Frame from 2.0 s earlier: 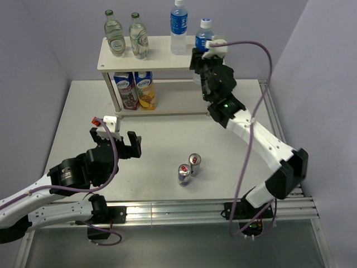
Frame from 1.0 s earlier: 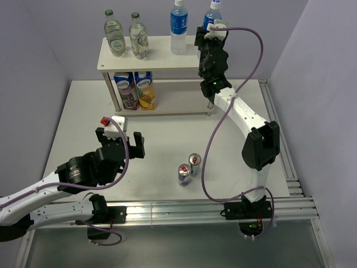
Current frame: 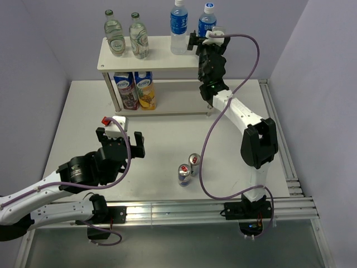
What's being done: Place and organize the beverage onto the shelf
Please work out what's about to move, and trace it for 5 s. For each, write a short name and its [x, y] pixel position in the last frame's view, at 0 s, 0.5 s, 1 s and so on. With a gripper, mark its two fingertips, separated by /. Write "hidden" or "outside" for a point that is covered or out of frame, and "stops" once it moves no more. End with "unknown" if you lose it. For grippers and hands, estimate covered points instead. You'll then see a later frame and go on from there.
silver and blue can: [195, 164] [195, 164] [195, 164] [195, 164] [195, 164] [195, 164] [195, 164] [195, 164] [194, 161] [196, 157] [194, 142]
silver and blue can: [184, 175] [184, 175] [184, 175] [184, 175] [184, 175] [184, 175] [182, 174] [176, 171] stops
robot's right gripper: [195, 31]/[217, 32] [200, 36]/[223, 38] [203, 55]/[227, 56] [206, 112]/[226, 115] [189, 177]/[209, 176] [200, 180]/[219, 181] [191, 169]/[209, 171] [185, 163]/[203, 164] [186, 162]/[200, 163] [189, 156]/[200, 158] [187, 148]/[198, 151]

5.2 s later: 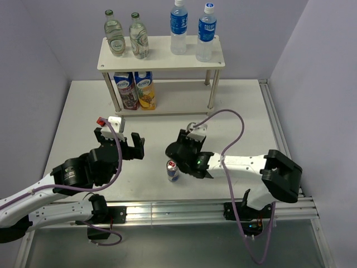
silver and blue can: [192, 135] [197, 93] [198, 84] [198, 82] [197, 79] [198, 80] [201, 85] [197, 87] [192, 86] hidden hidden
robot's right gripper: [184, 133]/[196, 136] [188, 98]/[198, 101] [189, 93]/[199, 95] [191, 92]/[201, 94] [191, 90]/[201, 92] [192, 93]/[203, 95] [195, 96]/[204, 98] [193, 101]/[203, 102] [187, 91]/[197, 91] [190, 86]/[200, 87] [189, 85]/[199, 86]

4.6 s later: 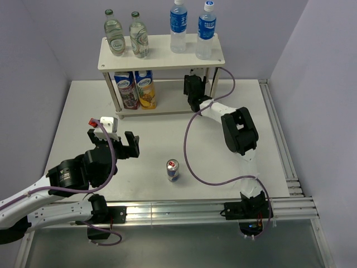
robot's right gripper: [190, 85]/[200, 86] [188, 85]/[199, 86] [185, 84]/[201, 85] [186, 90]/[202, 90] [185, 93]/[202, 93] [184, 121]/[204, 121] [174, 173]/[191, 166] [166, 180]/[184, 172] [164, 161]/[175, 158] [168, 118]/[179, 118] [174, 75]/[185, 77]

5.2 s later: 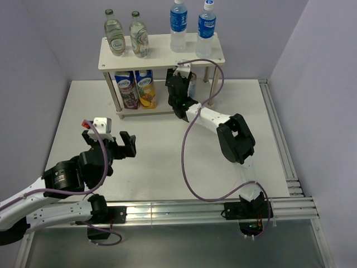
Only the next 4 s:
robot's left gripper: [111, 135]/[134, 136] [111, 135]/[135, 136] [111, 135]/[134, 136] [111, 135]/[135, 136] [111, 135]/[135, 136] [109, 135]/[133, 135] [114, 125]/[138, 126] [110, 120]/[135, 122] [109, 120]/[134, 121]
robot's right gripper: [174, 74]/[184, 76] [182, 87]/[192, 89] [179, 88]/[189, 89] [174, 84]/[191, 87] [177, 96]/[195, 99] [177, 112]/[198, 115] [214, 121]/[234, 124] [219, 128]/[239, 130] [217, 128]/[237, 130]

